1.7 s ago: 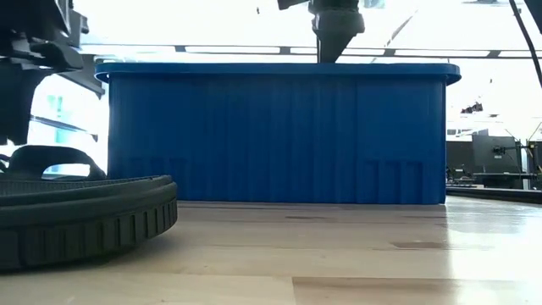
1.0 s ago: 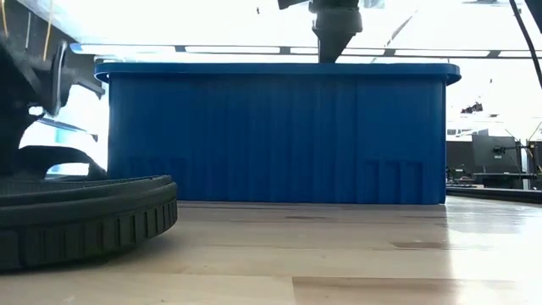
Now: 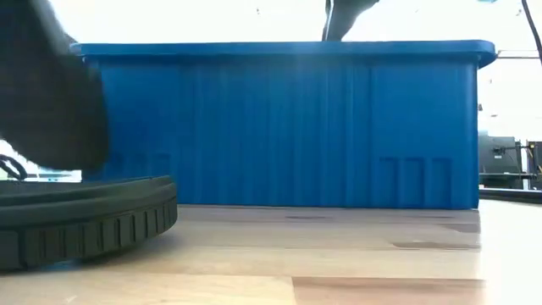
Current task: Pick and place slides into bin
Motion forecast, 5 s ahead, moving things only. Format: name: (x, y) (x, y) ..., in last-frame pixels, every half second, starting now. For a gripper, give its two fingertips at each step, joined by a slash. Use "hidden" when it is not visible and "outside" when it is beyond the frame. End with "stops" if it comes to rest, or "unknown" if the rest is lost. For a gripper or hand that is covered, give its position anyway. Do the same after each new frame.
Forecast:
blue plastic bin: (282, 125) (289, 120) (291, 119) stops
black slide sandal: (42, 97) (134, 39) (210, 9) (263, 3) hidden hidden hidden hidden hidden hidden hidden
left gripper: outside outside outside outside outside outside (227, 111)/(203, 111) (229, 97)/(186, 97) outside outside outside
right gripper: (329, 51)/(323, 51) (340, 39)/(334, 39) (358, 22)/(351, 18) (359, 14)/(352, 10) outside outside outside outside outside (182, 85)/(161, 53) (134, 182)/(114, 139)

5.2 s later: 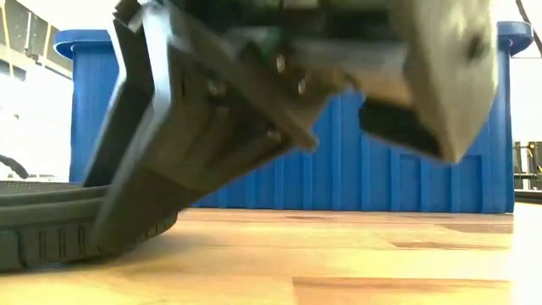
black slide sandal: (64, 222) (62, 219) (76, 114) hidden hidden hidden hidden hidden hidden hidden hidden
right gripper: (102, 247)/(83, 197) (93, 246)/(87, 204) (120, 89)/(110, 64) outside (244, 72)/(235, 65) (256, 96)/(244, 86) (252, 72)/(237, 58) (241, 38)/(230, 25) outside outside outside

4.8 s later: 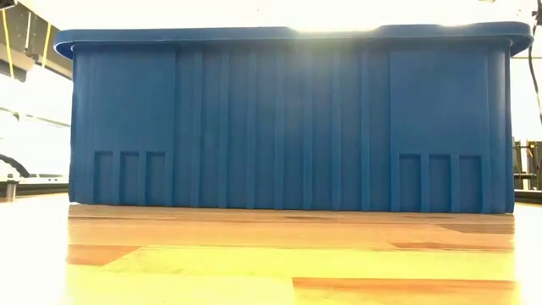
blue plastic bin: (292, 118) (292, 118) (291, 118) (286, 118) (279, 118) (275, 118) (272, 118) stops

